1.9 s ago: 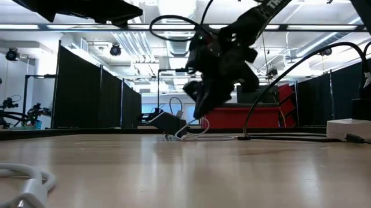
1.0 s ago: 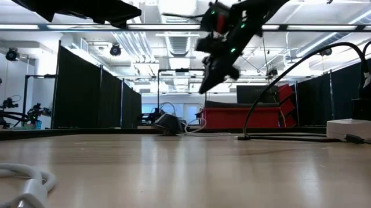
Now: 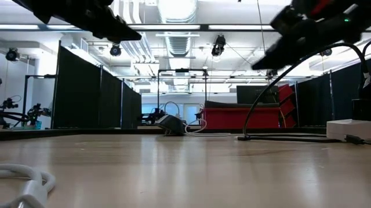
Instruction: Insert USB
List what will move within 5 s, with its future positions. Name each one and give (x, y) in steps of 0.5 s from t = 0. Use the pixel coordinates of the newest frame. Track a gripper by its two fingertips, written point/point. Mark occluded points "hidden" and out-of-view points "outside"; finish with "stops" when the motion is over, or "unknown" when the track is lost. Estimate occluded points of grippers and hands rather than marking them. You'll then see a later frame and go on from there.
white power strip: (349, 129) (349, 129) (349, 129) (349, 129) (348, 129) (345, 127) (344, 127) (343, 125) (342, 125) (343, 126) (340, 126)
black power adapter: (362, 110) (362, 110) (362, 110) (362, 110) (358, 109) (347, 108) (344, 108) (342, 107) (339, 108) (340, 108) (334, 109)
black USB cable: (303, 97) (303, 97) (303, 97) (303, 97) (299, 98) (289, 102) (286, 103) (284, 105) stops
left gripper: (141, 36)/(140, 39) (145, 35)/(145, 39) (147, 34)/(146, 38) (147, 32)/(147, 35) stops
right gripper: (252, 67)/(254, 70) (275, 70)/(278, 72) (304, 35)/(307, 37) (344, 16)/(347, 18) outside (354, 86)/(359, 87) (354, 97)/(360, 98) (330, 104)/(334, 105) (317, 87)/(321, 87) (361, 109)/(368, 109) (344, 120)/(351, 120)

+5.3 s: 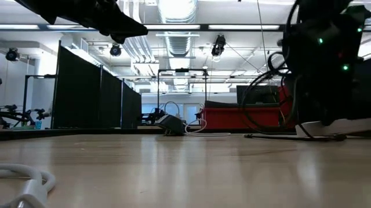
right gripper: (323, 124)/(329, 124) (322, 123)/(329, 123) (309, 112)/(314, 112) (295, 101)/(299, 102) (281, 91)/(284, 91) (321, 120)/(328, 120) (270, 73)/(275, 75) (252, 81)/(255, 82) (257, 74)/(260, 75) (262, 66)/(265, 68) (266, 61)/(269, 62)

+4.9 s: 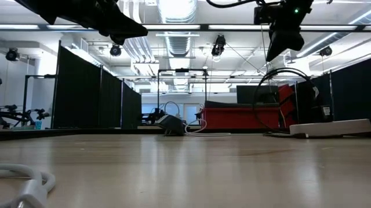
white power strip: (330, 128) (330, 128) (330, 128) (330, 128) (330, 128) (324, 127) stops
black power adapter: (322, 114) (322, 114) (322, 114) (322, 114) (322, 114) (313, 115) stops
right gripper: (266, 61)/(268, 62) (267, 63)/(274, 64) (267, 67)/(275, 69) (266, 73)/(272, 74) (266, 78)/(270, 79) (273, 54)/(275, 55) (292, 76)/(295, 76) (286, 76)/(289, 77) (275, 70)/(278, 71) (266, 68)/(268, 69) (252, 76)/(259, 79)

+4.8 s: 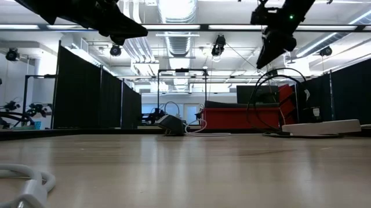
right gripper: (257, 68)/(259, 69) (245, 90)/(259, 93) (240, 81)/(250, 86) (238, 73)/(243, 79) (243, 103)/(253, 109) (239, 102)/(245, 103) (239, 102)/(246, 103) (241, 102)/(248, 103) (242, 102)/(249, 104) (249, 99)/(255, 100) (255, 95)/(260, 96)

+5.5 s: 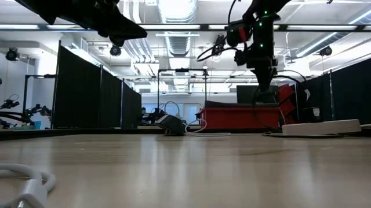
left gripper: (147, 33)/(146, 37) (146, 33)/(146, 37) (146, 34)/(146, 38) (146, 34)/(146, 38) (146, 34)/(146, 38) (146, 34)/(146, 38) (147, 34)/(146, 38) (138, 28)/(138, 32) (129, 22)/(129, 26) (119, 20)/(120, 23) (106, 31)/(109, 36)
right gripper: (262, 91)/(265, 91) (250, 72)/(254, 73) (245, 52)/(248, 55) (264, 30)/(267, 33) (283, 8)/(285, 11) (302, 3)/(304, 6) (288, 24)/(288, 29) (291, 24)/(292, 28) (295, 23)/(296, 27) (298, 25)/(300, 28) (298, 37)/(299, 41)

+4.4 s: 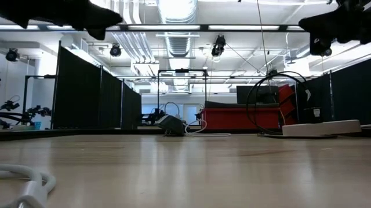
left gripper: (122, 17)/(122, 21) (109, 29)/(111, 34) (97, 38)/(101, 44) (90, 38)/(95, 44) (84, 38)/(89, 43) (82, 38)/(88, 44) (90, 40)/(93, 45) (94, 51)/(95, 55) (91, 50)/(91, 54) stops
right gripper: (299, 23)/(300, 26) (298, 34)/(299, 38) (298, 44)/(299, 48) (300, 42)/(301, 46) (302, 41)/(302, 45) (303, 40)/(303, 44) (303, 40)/(303, 44) (302, 43)/(303, 47) (301, 45)/(302, 49) (300, 44)/(301, 48) (294, 49)/(295, 53)

